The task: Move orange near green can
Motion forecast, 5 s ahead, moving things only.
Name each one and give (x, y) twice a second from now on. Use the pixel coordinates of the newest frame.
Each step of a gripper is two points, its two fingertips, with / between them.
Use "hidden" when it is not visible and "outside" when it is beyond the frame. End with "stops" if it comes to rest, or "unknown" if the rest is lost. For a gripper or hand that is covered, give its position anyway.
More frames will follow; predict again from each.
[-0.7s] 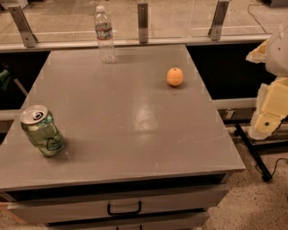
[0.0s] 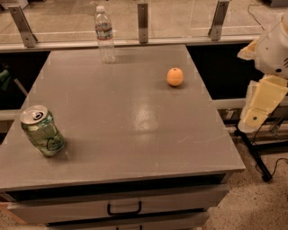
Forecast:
orange: (175, 77) (175, 77) (175, 77) (175, 77) (175, 77) (171, 76) (166, 76) (158, 77) (145, 83) (116, 98) (98, 107)
robot gripper: (243, 129)/(239, 55) (214, 113)/(218, 52) (185, 96)/(198, 49) (172, 91)/(189, 55) (165, 89)/(182, 65) (162, 87)/(173, 68) (159, 85)/(165, 72) (152, 86)/(157, 73) (140, 93)/(143, 80) (111, 110)/(112, 93) (95, 120)/(93, 102)

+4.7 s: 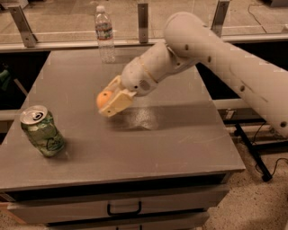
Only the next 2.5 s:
orange: (106, 101) (94, 111) (83, 120) (76, 129) (77, 131) (79, 125)
robot gripper: (102, 113)/(102, 96) (91, 124)/(89, 105) (80, 134)/(77, 115) (73, 144)/(67, 121) (84, 150)/(68, 107) (101, 128)/(92, 77)

